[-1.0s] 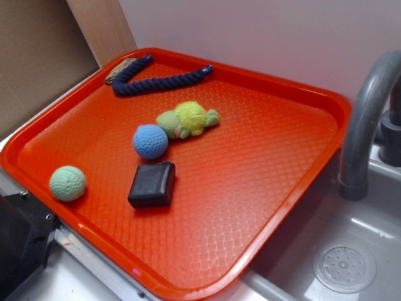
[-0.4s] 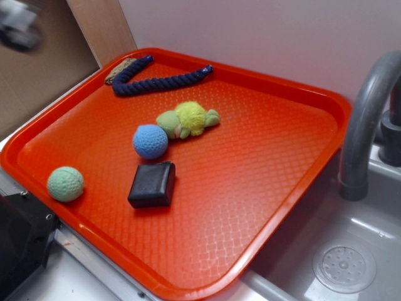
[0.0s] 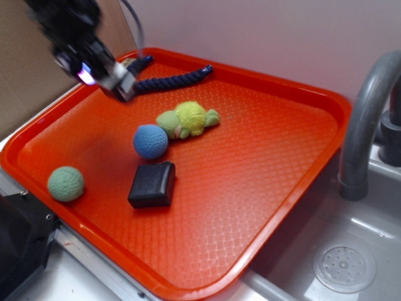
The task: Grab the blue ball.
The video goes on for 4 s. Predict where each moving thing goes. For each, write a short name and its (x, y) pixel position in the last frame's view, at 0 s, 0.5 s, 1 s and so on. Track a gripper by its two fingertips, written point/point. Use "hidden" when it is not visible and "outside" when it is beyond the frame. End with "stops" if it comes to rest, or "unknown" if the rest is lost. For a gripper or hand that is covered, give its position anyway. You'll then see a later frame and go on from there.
blue ball: (150, 142) (155, 151) (157, 152) (156, 152) (157, 152) (158, 153) (155, 154) (117, 108) (56, 31)
robot's right gripper: (92, 73)/(123, 87) (128, 128)/(157, 137) (101, 102)/(129, 102) (131, 118)/(153, 115) (143, 147)/(163, 151) (149, 145)/(167, 151) (150, 150)/(164, 157) (122, 117)/(136, 125) (44, 25)/(61, 30)

